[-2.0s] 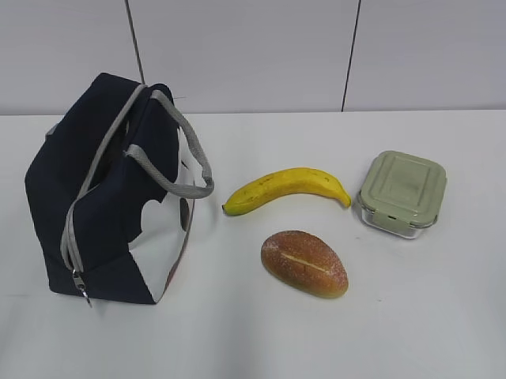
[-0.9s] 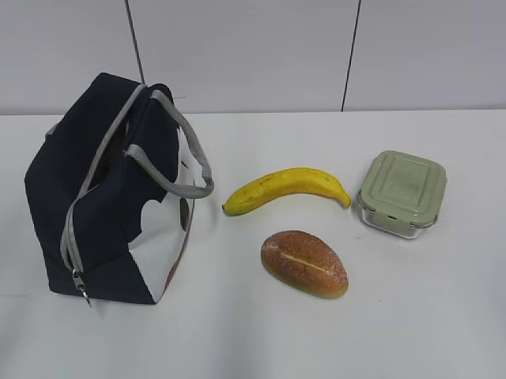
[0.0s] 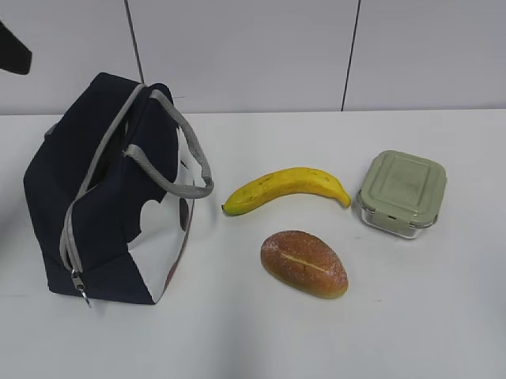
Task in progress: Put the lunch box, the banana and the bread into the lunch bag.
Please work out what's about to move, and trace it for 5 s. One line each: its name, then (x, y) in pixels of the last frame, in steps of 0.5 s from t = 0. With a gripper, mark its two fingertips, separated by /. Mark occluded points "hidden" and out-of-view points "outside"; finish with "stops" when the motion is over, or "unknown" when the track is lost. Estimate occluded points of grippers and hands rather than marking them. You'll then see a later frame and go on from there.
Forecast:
navy lunch bag: (112, 192) (112, 192) (112, 192) (112, 192) (114, 191) (120, 188) (126, 186) stops
robot's left gripper: outside/(23, 65) (51, 106)/(80, 99) (79, 124)/(101, 117) (87, 119)/(97, 116) (99, 115)/(99, 115) (112, 106)/(112, 105) stops
robot's right gripper: outside outside outside outside outside outside outside outside outside (475, 191)/outside (421, 130)/(462, 143)

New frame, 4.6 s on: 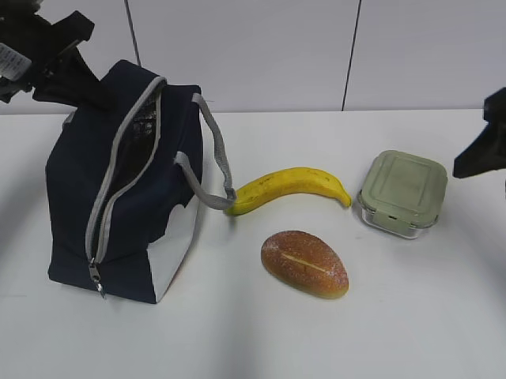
robot's right gripper: (458, 176)/(503, 193) (422, 134)/(463, 145) (467, 164)/(504, 174) (441, 185)/(474, 198) (435, 185)/(458, 204) (416, 198)/(438, 219) (415, 191)/(437, 212) (428, 178)/(442, 202) (422, 192)/(433, 217) (416, 189)/(428, 213) (414, 190)/(426, 213)

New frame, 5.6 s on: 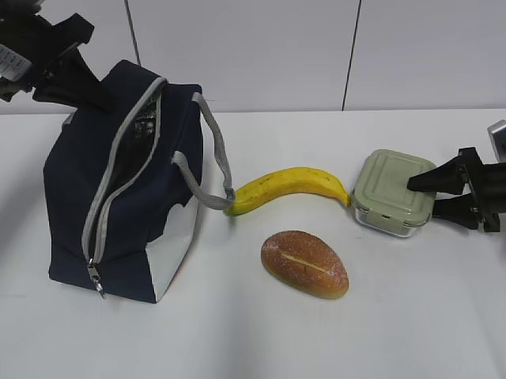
navy lunch bag: (126, 186) (125, 186) (125, 186) (125, 186) (125, 186) (130, 183) (135, 180) (140, 178) (142, 179) (143, 179) (139, 180)
lunch box with green lid: (394, 193) (390, 194) (390, 194) (391, 190) (391, 186) (343, 137) (294, 88) (247, 81) (204, 122) (179, 130) (165, 141)
robot's left gripper: (113, 107)/(114, 107) (113, 109)/(114, 109) (113, 109)/(114, 109) (113, 110)/(114, 110) (113, 110)/(114, 110) (113, 110)/(114, 109) (123, 99)/(123, 99) (126, 96)/(126, 96) stops
robot's right gripper: (406, 191)/(418, 211) (404, 191)/(413, 208) (404, 190)/(413, 206) (405, 184)/(414, 200) (405, 182)/(414, 198) (395, 150)/(405, 168) (343, 77)/(355, 100) (239, 61)/(256, 89) (227, 107)/(248, 127) (190, 118)/(215, 134) (154, 136)/(181, 151)

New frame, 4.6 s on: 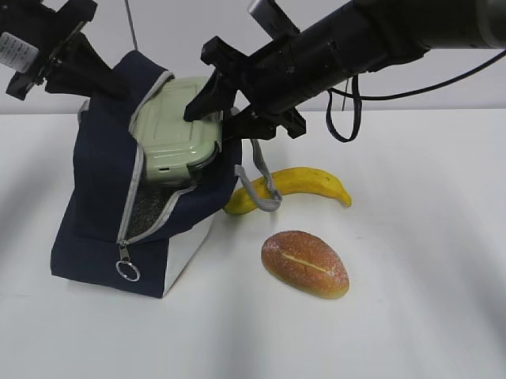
navy lunch bag: (143, 179) (138, 181) (133, 182) (129, 183) (129, 184) (129, 184) (128, 183) (126, 183) stops
lunch box with green lid: (176, 131) (163, 143) (151, 158) (142, 182) (142, 192) (141, 200) (139, 204) (137, 205) stops
robot's left gripper: (127, 95)/(127, 95) (127, 95)/(127, 95) (130, 101)/(131, 101) (130, 101)/(130, 101) (129, 103)/(129, 103) (129, 105)/(129, 104) (129, 109)/(129, 109) (129, 111)/(129, 111) (129, 109)/(129, 109) (119, 105)/(120, 105) (120, 105)/(120, 105)
robot's right gripper: (189, 118)/(213, 135) (150, 141)/(176, 155) (139, 150)/(166, 163) (127, 171)/(155, 181) (124, 176)/(158, 188) (168, 143)/(202, 152) (259, 124)/(291, 118) (304, 123)/(333, 107) (310, 143)/(335, 123) (323, 151)/(343, 131) (322, 157)/(330, 133)

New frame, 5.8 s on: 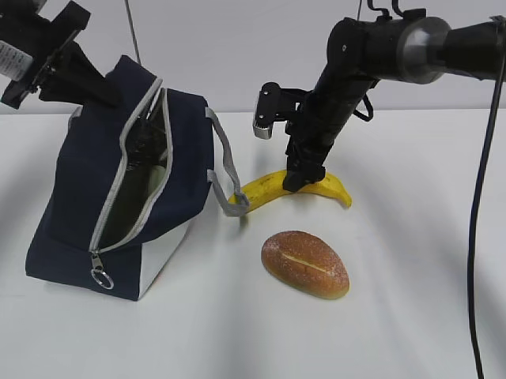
navy lunch bag: (123, 182) (123, 182) (123, 182) (123, 182) (123, 182) (125, 182) (129, 180) (132, 179) stops
yellow banana: (287, 188) (287, 188) (287, 189) (286, 190) (285, 192) (301, 156) (328, 96) (304, 51) (282, 26) (242, 47) (199, 107)
robot's left gripper: (120, 104)/(120, 104) (120, 104)/(120, 103) (120, 103)/(120, 103) (120, 103)/(120, 103) (120, 103)/(120, 103) (121, 102)/(121, 102) (125, 97)/(125, 97) (126, 95)/(126, 95) stops
robot's right gripper: (289, 188)/(288, 158) (280, 187)/(277, 156) (281, 200)/(277, 170) (278, 201)/(275, 173) (277, 196)/(275, 181) (296, 183)/(295, 169) (333, 112)/(339, 99) (300, 62)/(311, 57) (269, 24)/(283, 34) (224, 40)/(241, 57) (186, 121)/(205, 135)

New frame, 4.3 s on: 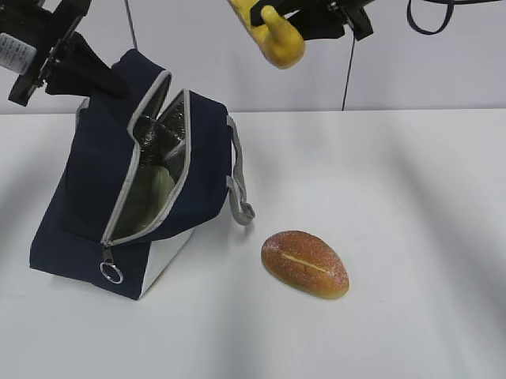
yellow banana: (264, 25) (202, 86) (196, 144) (186, 160) (176, 175) (169, 186) (163, 192) stops
robot's right gripper: (252, 27)/(268, 42) (194, 87)/(213, 104) (189, 148)/(209, 159) (152, 130)/(174, 140) (163, 145)/(186, 150) (149, 145)/(182, 153) (201, 138)/(231, 134) (255, 98)/(287, 89) (328, 228)/(352, 205) (302, 245)/(326, 209) (294, 282)/(316, 246)

